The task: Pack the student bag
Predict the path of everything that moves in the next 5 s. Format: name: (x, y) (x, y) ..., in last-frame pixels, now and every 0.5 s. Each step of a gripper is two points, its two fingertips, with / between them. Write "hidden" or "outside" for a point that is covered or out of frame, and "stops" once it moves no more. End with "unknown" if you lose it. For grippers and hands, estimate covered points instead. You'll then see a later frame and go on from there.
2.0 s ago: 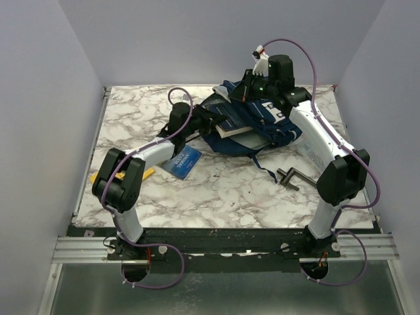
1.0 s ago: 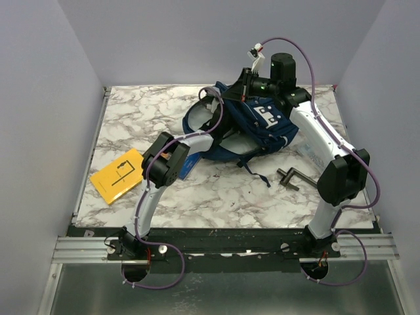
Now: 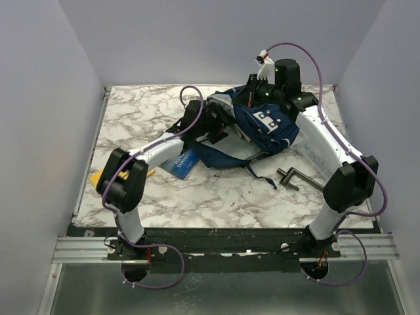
navy blue backpack: (245, 128) (248, 130) (254, 127) stops
yellow book: (122, 176) (122, 176) (122, 176) (122, 176) (124, 180) (128, 193) (128, 193) (129, 191) (137, 185) (158, 180) (160, 180)
robot's left gripper: (227, 133)/(236, 121) (163, 140)/(179, 131) (113, 148)/(127, 130) (111, 145)/(125, 130) (128, 165)/(136, 146) (128, 170)/(137, 150) (125, 200)/(132, 178) (129, 204)/(131, 182) (139, 195)/(145, 174) (144, 193)/(155, 174) (142, 197)/(153, 178)
robot's right gripper: (234, 100)/(234, 100) (238, 115)/(246, 113) (192, 144)/(201, 145) (153, 178)/(160, 181) (154, 182)/(161, 187) (157, 187)/(166, 188) (144, 173)/(155, 165) (141, 178)/(149, 172) (166, 182)/(172, 179) (176, 187)/(186, 181) (173, 180)/(181, 176)

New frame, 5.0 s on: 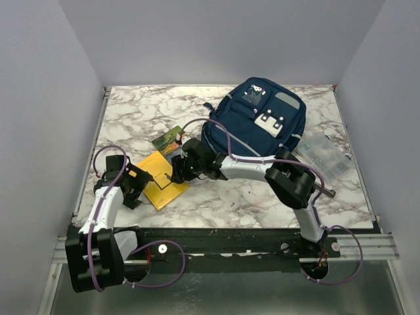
yellow book: (160, 180) (160, 178) (161, 175) (158, 169) (159, 165) (185, 149) (220, 158) (227, 158) (230, 131) (230, 126) (188, 117)
robot's left gripper: (141, 199)/(153, 180) (147, 191)/(158, 175) (148, 187)/(159, 172) (156, 177)/(162, 168) (159, 175)/(160, 174) (174, 157)/(175, 157) (208, 170)/(208, 171) (212, 164)/(212, 167) (192, 147)/(194, 143) (215, 139)/(216, 136) (188, 130)/(189, 130)
robot's right gripper: (173, 180)/(181, 176) (175, 178)/(180, 176) (176, 176)/(180, 175) (174, 174)/(178, 173) (175, 178)/(182, 176) (213, 144)/(222, 141) (237, 155)/(236, 154) (243, 152)/(242, 152) (245, 128)/(244, 129) (244, 122)/(244, 122) (243, 127)/(250, 133)

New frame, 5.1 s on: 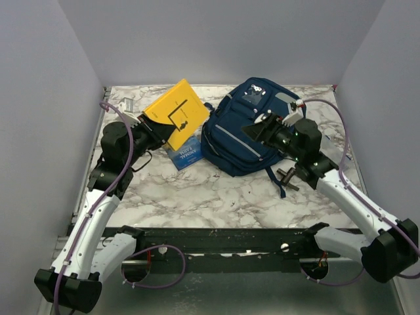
yellow book: (176, 114) (164, 125) (155, 132) (157, 133) (176, 138) (210, 145) (235, 137) (247, 127) hidden (248, 127) hidden
robot's left gripper: (173, 127)/(174, 126) (152, 139)/(154, 139) (154, 142)/(156, 142) (155, 143)/(157, 142) (168, 146)/(170, 145) (204, 151)/(205, 149) (226, 139)/(226, 138) (245, 127)/(246, 125) (246, 124)/(250, 116) (239, 134)/(246, 123) (240, 134)/(245, 126)
robot's right gripper: (242, 128)/(252, 132) (224, 159)/(232, 155) (225, 160)/(231, 156) (229, 154)/(229, 154) (238, 125)/(238, 125) (237, 116)/(237, 116) (231, 116)/(231, 116) (228, 114)/(228, 114) (229, 111)/(229, 111) (230, 112)/(230, 112) (233, 110)/(233, 110)

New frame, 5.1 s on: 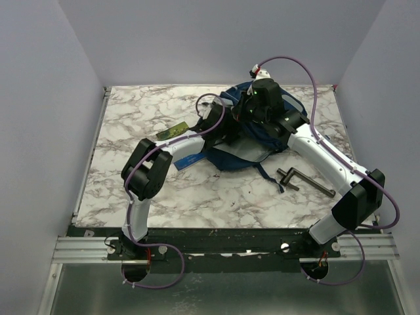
Animal Farm paperback: (181, 146) (181, 146) (181, 146) (181, 146) (181, 146) (181, 146) (180, 151) (183, 161) (182, 161) (182, 165) (188, 181)
robot's left gripper: (239, 135)/(244, 128) (225, 143)/(235, 135) (170, 144)/(178, 134) (163, 159)/(171, 146) (165, 162)/(173, 149) (170, 159)/(178, 147) (176, 163)/(183, 150) (185, 172)/(192, 160) (168, 169)/(179, 156) (155, 157)/(165, 144) (168, 173)/(180, 163)
robot's right gripper: (233, 110)/(233, 110) (236, 116)/(236, 116) (246, 144)/(246, 144) (218, 141)/(231, 138) (185, 138)/(197, 137) (188, 143)/(199, 141) (186, 147)/(196, 147) (188, 162)/(197, 164) (187, 160)/(198, 158) (183, 164)/(194, 158) (193, 198)/(203, 193)

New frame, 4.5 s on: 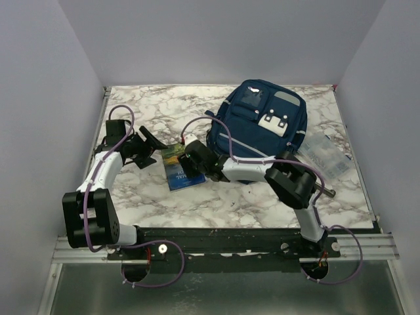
Animal Farm paperback: (182, 165) (188, 181) (189, 183) (189, 183) (189, 183) (189, 183) (190, 183) (191, 182) (198, 181) (201, 180) (201, 179)
robot's left gripper: (156, 159)/(167, 147) (171, 176)/(183, 166) (165, 181)/(178, 170) (167, 190)/(179, 176) (137, 157)/(153, 146) (152, 174)/(165, 163) (164, 185)/(178, 173) (179, 192)/(191, 178) (187, 197)/(198, 185) (192, 193)/(198, 187) (195, 191)/(195, 191)
robot's right gripper: (185, 173)/(195, 166) (196, 200)/(207, 196) (198, 198)/(211, 201) (194, 199)/(207, 199) (161, 194)/(170, 188) (175, 204)/(182, 198) (190, 207)/(203, 202) (199, 198)/(214, 195) (210, 194)/(224, 193) (203, 193)/(215, 191) (203, 194)/(216, 193)

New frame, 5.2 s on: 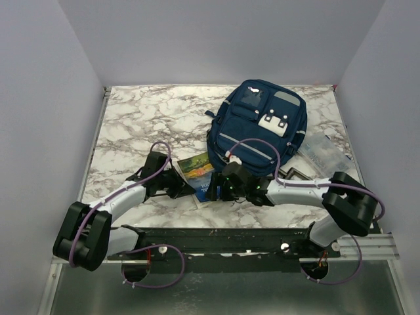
Animal Farm paperback: (201, 179) (203, 179) (201, 182) (200, 182) (189, 165) (202, 124) (205, 122) (216, 131) (224, 155) (223, 164) (222, 161)
robot's left gripper: (195, 191)/(195, 191) (197, 187)/(197, 187) (196, 186)/(196, 186) (194, 191)/(194, 191) (176, 177)/(188, 173) (180, 159)/(191, 156) (198, 140)/(202, 136) (209, 142)/(210, 142) (212, 165)/(212, 165) (209, 176)/(209, 176) (204, 155)/(203, 160)
robot's right gripper: (206, 195)/(219, 194) (226, 187)/(239, 194) (217, 190)/(226, 199) (216, 190)/(216, 191) (209, 171)/(209, 171) (218, 140)/(219, 140) (223, 137)/(223, 137) (224, 148)/(224, 150) (234, 158)/(239, 155) (237, 159)/(237, 159) (238, 150)/(238, 150)

